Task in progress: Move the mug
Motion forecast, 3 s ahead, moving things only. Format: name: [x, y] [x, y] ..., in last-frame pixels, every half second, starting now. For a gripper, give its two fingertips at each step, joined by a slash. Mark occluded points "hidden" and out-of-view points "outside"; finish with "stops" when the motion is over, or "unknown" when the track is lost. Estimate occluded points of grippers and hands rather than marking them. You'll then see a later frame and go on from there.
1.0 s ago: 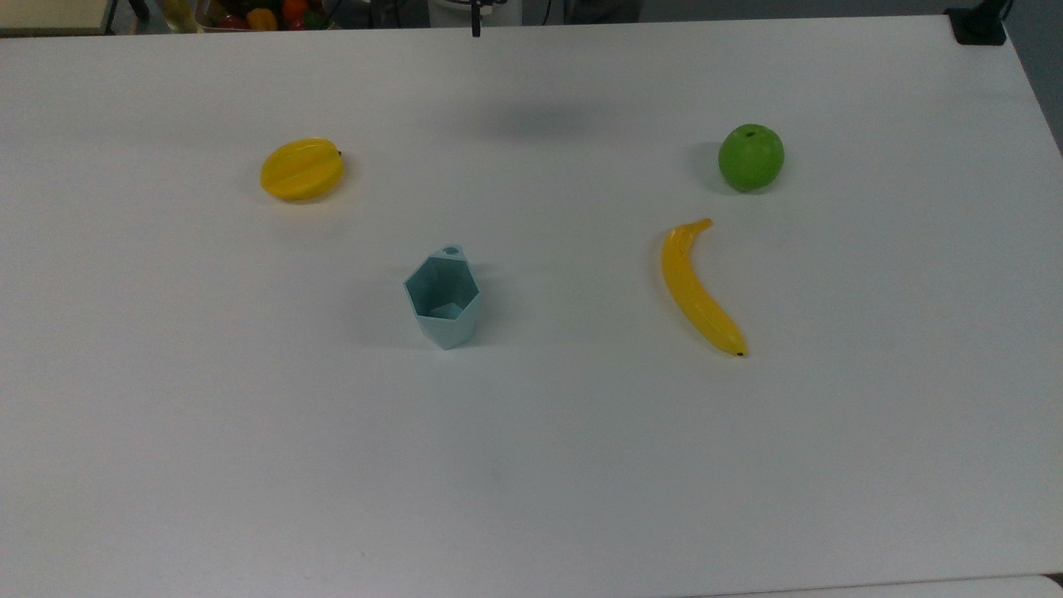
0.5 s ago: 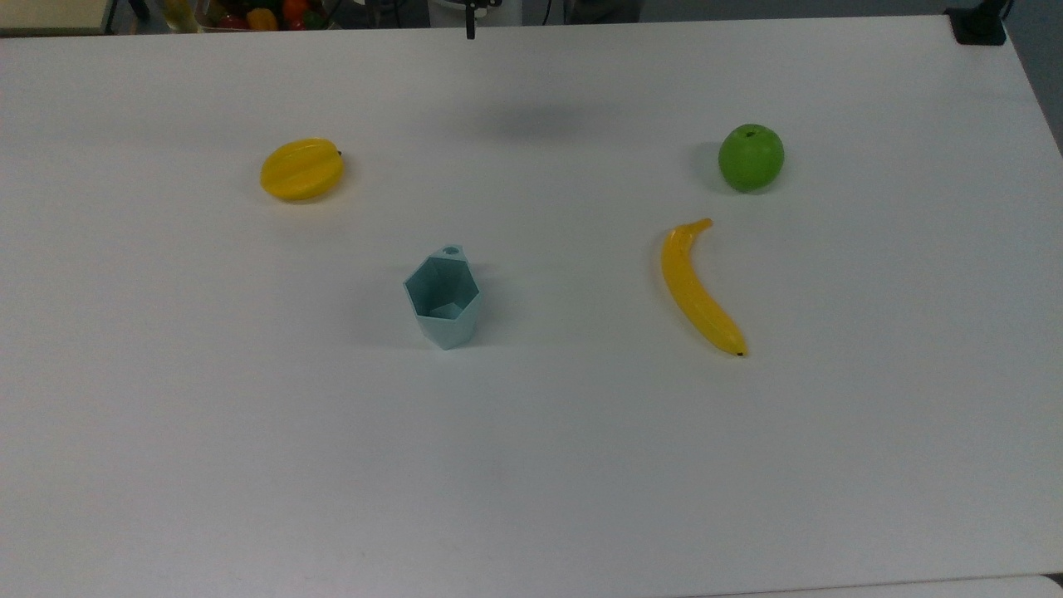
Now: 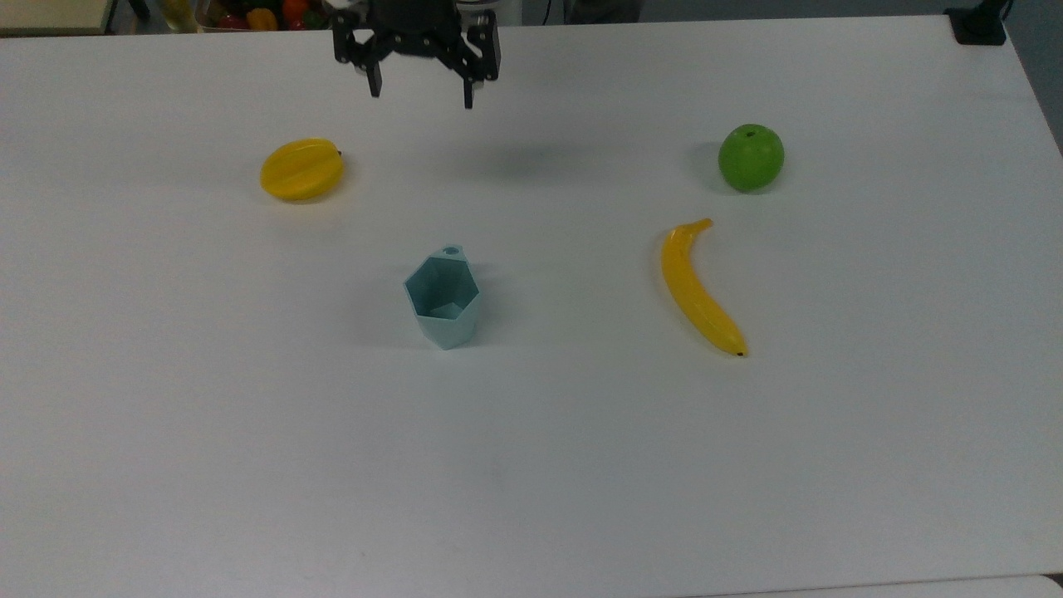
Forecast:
teal hexagonal mug: [443, 299] [443, 299] [442, 300] [435, 306] [436, 295] [448, 214] [477, 184]
gripper: [382, 97]/[465, 105] [401, 195]/[476, 201] [413, 250]/[463, 258] [434, 273]/[454, 276] [440, 275]/[459, 277] [442, 171]/[461, 174] [472, 154]/[491, 156]

